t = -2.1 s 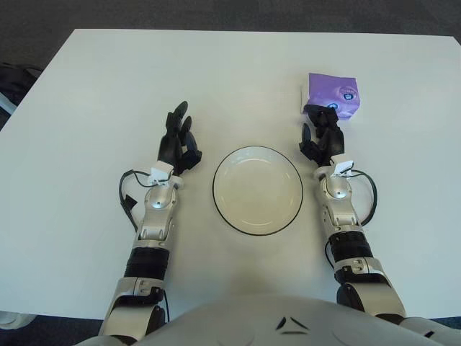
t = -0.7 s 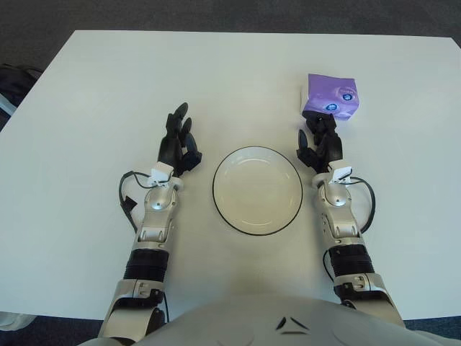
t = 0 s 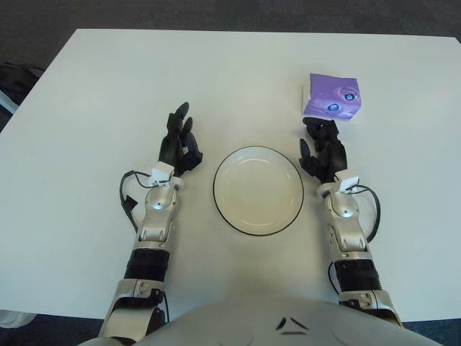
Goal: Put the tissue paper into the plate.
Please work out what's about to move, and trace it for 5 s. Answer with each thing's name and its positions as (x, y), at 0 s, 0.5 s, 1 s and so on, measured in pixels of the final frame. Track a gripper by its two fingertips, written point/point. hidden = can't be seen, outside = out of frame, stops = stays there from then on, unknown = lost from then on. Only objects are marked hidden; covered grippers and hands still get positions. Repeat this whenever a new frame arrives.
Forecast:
right gripper: (302, 140)/(304, 120) (340, 143)/(353, 118) (360, 115)/(391, 78) (405, 57)/(438, 23) (412, 30)/(444, 0) (380, 34)/(414, 0) (349, 37)/(385, 0) (339, 55)/(365, 16) (329, 74)/(345, 33) (320, 92)/(325, 49) (325, 95)/(329, 58)

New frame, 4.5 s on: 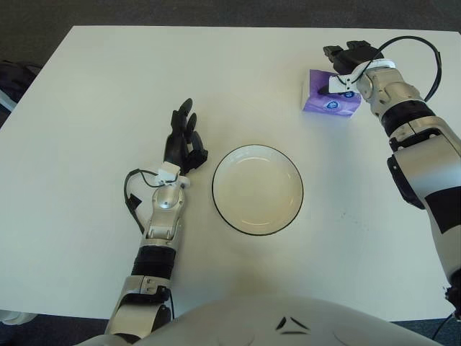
purple tissue pack: (331, 96) (334, 97) (337, 97) (340, 98) stops
right gripper: (320, 92)/(325, 49) (325, 95)/(329, 58) (330, 99)/(334, 66) (335, 103)/(338, 75) (335, 103)/(338, 75) (336, 103)/(337, 75) (336, 105)/(336, 76) (335, 102)/(333, 71) (338, 106)/(336, 72) (340, 108)/(337, 71) (342, 109)/(339, 71)

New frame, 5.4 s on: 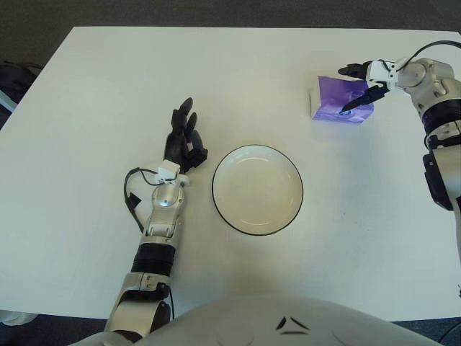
purple tissue pack: (341, 99) (337, 101) (328, 102) (327, 101) (326, 101) (326, 100) (328, 97) (332, 88) (341, 50) (320, 41) (285, 89)
right gripper: (343, 110)/(339, 71) (339, 122)/(328, 78) (330, 125)/(315, 79) (326, 125)/(315, 80) (321, 124)/(316, 81) (317, 123)/(317, 83) (319, 120)/(321, 81) (321, 112)/(326, 70) (326, 81)/(336, 27) (311, 79)/(316, 11) (293, 123)/(275, 59)

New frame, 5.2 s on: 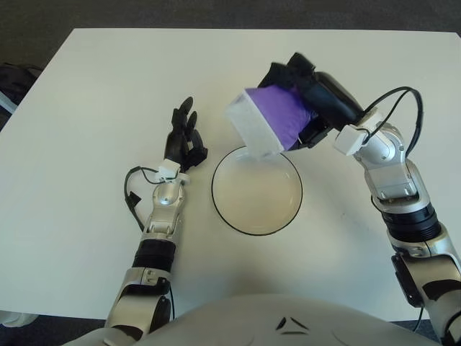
purple tissue pack: (272, 118) (272, 160) (273, 164) (274, 168) (265, 167) (259, 171) (257, 180) (255, 185) stops
left gripper: (194, 130)/(191, 98) (193, 127)/(189, 94) (192, 126)/(189, 94) (190, 125)/(188, 93) (192, 124)/(188, 93) (192, 122)/(188, 92) (189, 120)/(187, 89) (189, 119)/(188, 89) (191, 123)/(188, 90) (192, 127)/(189, 94) (192, 129)/(188, 96)
right gripper: (289, 148)/(259, 90) (303, 179)/(249, 137) (302, 183)/(249, 142) (301, 187)/(249, 147) (288, 187)/(238, 134) (280, 185)/(231, 123) (278, 182)/(230, 116) (279, 168)/(237, 99) (292, 128)/(264, 58) (301, 95)/(308, 35) (309, 100)/(320, 53)

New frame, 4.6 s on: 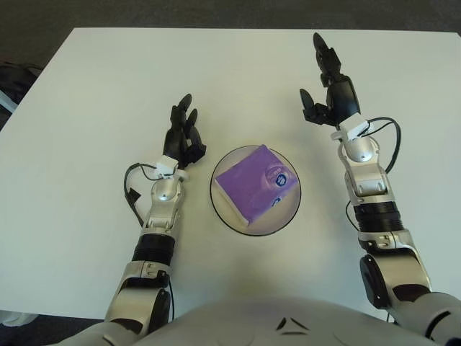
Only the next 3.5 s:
right gripper: (302, 90)/(316, 34) (311, 103)/(321, 58) (318, 115)/(324, 80) (320, 124)/(323, 94) stops

